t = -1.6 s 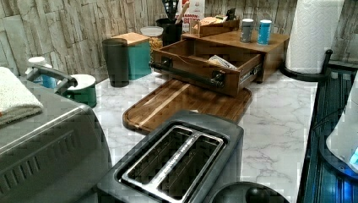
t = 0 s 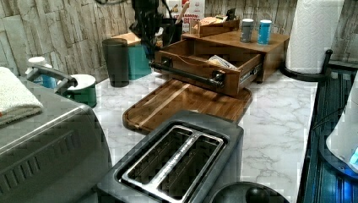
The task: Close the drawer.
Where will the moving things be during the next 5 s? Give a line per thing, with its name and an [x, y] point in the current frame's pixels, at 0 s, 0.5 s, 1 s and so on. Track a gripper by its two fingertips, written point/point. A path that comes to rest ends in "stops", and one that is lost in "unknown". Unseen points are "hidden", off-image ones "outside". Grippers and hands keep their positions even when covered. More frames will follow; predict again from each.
wooden drawer with black handle: [206, 64] [206, 64] [208, 63] [211, 62] [217, 59] [226, 55] [229, 53] stops
black robot gripper: [150, 61]/[153, 60] [166, 83]/[169, 83] [179, 95]/[182, 94] [188, 89]/[192, 88] [195, 80]/[199, 80] [204, 69]/[207, 69] [208, 67]/[210, 67] stops

